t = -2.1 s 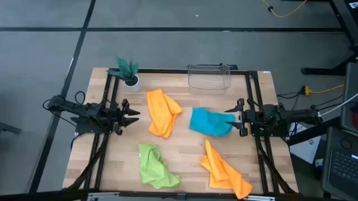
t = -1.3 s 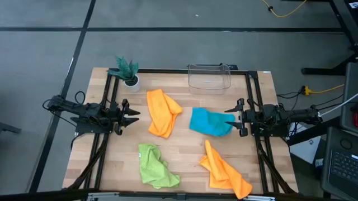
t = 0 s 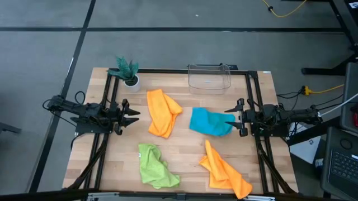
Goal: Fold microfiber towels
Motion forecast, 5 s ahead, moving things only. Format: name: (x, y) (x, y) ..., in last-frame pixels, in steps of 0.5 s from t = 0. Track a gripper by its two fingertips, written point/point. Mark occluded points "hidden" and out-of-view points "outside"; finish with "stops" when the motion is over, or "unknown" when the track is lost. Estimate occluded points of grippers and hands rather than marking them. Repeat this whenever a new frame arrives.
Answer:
robot's left gripper: (140, 114)/(139, 119) (140, 114)/(139, 119) (140, 114)/(139, 119) (140, 114)/(139, 119) (140, 108)/(140, 113) stops
robot's right gripper: (225, 122)/(224, 112) (225, 122)/(224, 112) (224, 120)/(224, 110) (225, 119)/(224, 110) (231, 115)/(230, 105) (233, 112)/(231, 102) (202, 120)/(202, 110) (182, 117)/(184, 108) (173, 116)/(175, 108) stops

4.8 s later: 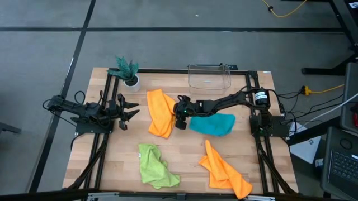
orange microfiber towel: (163, 113) (163, 115) (164, 118) (166, 121) (170, 125) (173, 130) (175, 132) (175, 131) (173, 129) stops
robot's left gripper: (139, 105)/(140, 110) (139, 105)/(140, 110) (140, 109)/(140, 114) (134, 106)/(133, 112) (144, 110)/(144, 116) (163, 111)/(163, 117) (173, 117)/(174, 123) (165, 120)/(167, 125) (159, 122)/(161, 126) (158, 121)/(160, 125) (155, 123)/(157, 128)
robot's right gripper: (173, 115)/(174, 110) (173, 113)/(174, 110) (173, 107)/(173, 107) (176, 114)/(176, 114) (175, 115)/(175, 115) (175, 115)/(175, 115) (175, 115)/(175, 115) (175, 115)/(175, 115) (173, 112)/(173, 112) (173, 115)/(173, 115) (176, 114)/(176, 114)

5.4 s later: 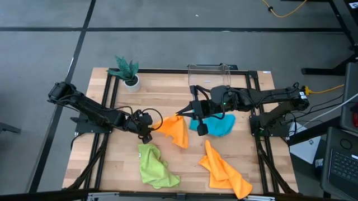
orange microfiber towel: (173, 129) (174, 129) (174, 129) (171, 129) (163, 131) (157, 136) (160, 133) (163, 123) (163, 122) (162, 124) (162, 126)
robot's left gripper: (152, 125)/(154, 129) (150, 129)/(151, 133) (150, 128)/(151, 128) (142, 126)/(142, 126) (126, 126)/(126, 126) (122, 138)/(122, 138) (125, 125)/(125, 125) (125, 112)/(125, 112) (124, 116)/(124, 116) (132, 129)/(132, 129) (135, 140)/(135, 140)
robot's right gripper: (176, 115)/(176, 115) (177, 115)/(176, 115) (178, 116)/(178, 116) (183, 119)/(183, 118) (187, 111)/(187, 110) (186, 113)/(186, 113) (175, 101)/(175, 101) (175, 85)/(175, 85) (181, 96)/(181, 96) (186, 108)/(186, 108) (188, 119)/(188, 118)

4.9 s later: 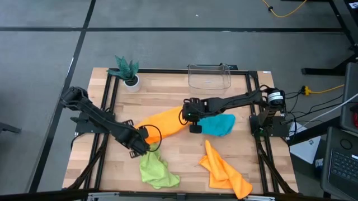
robot's left gripper: (135, 140)/(135, 140) (134, 140)/(135, 144) (126, 129)/(127, 133) (133, 126)/(135, 130) (123, 127)/(126, 130) (134, 128)/(136, 131) (125, 124)/(127, 127) (131, 127)/(133, 130) (141, 131)/(143, 134) stops
robot's right gripper: (188, 117)/(188, 117) (189, 121)/(189, 116) (195, 120)/(194, 113) (182, 120)/(182, 115) (188, 126)/(188, 120) (189, 126)/(189, 120) (191, 125)/(191, 120) (191, 116)/(191, 110) (188, 115)/(188, 109) (186, 104)/(188, 99) (173, 130)/(172, 124)

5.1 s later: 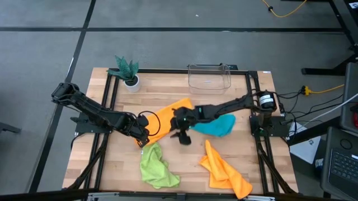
green microfiber towel: (156, 167) (156, 167) (156, 167) (157, 167) (171, 156) (190, 143) (212, 130) (222, 130) stops
robot's left gripper: (142, 131)/(144, 134) (142, 127)/(144, 130) (143, 126)/(145, 129) (145, 131)/(148, 134) (149, 131)/(151, 134) (150, 131)/(153, 134) (151, 131)/(154, 134) (152, 131)/(154, 134) (152, 131)/(154, 134) (158, 134)/(158, 138) (160, 132)/(160, 136)
robot's right gripper: (171, 138)/(169, 132) (166, 161)/(164, 155) (160, 170)/(159, 163) (161, 167)/(161, 166) (178, 150)/(178, 150) (193, 138)/(193, 138) (226, 123)/(226, 123) (229, 123)/(233, 118) (194, 126)/(199, 121) (167, 123)/(171, 118) (155, 124)/(159, 119)

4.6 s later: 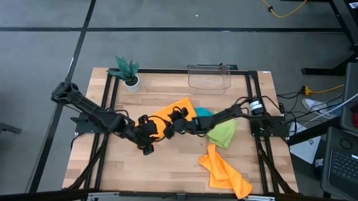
orange microfiber towel: (166, 121) (161, 127) (161, 141) (163, 142) stops
robot's left gripper: (159, 134)/(159, 138) (160, 132)/(160, 136) (160, 132)/(160, 136) (160, 132)/(161, 136) (159, 135)/(160, 139) (158, 139)/(159, 144) (159, 140)/(160, 144) (160, 138)/(161, 142) (160, 131)/(161, 135) (158, 125)/(159, 129) (163, 113)/(164, 116)
robot's right gripper: (163, 120)/(167, 116) (153, 128)/(156, 123) (160, 148)/(158, 143) (161, 142)/(158, 137) (180, 122)/(180, 117) (187, 112)/(187, 106) (196, 118)/(197, 112) (185, 114)/(188, 110) (178, 116)/(182, 111) stops

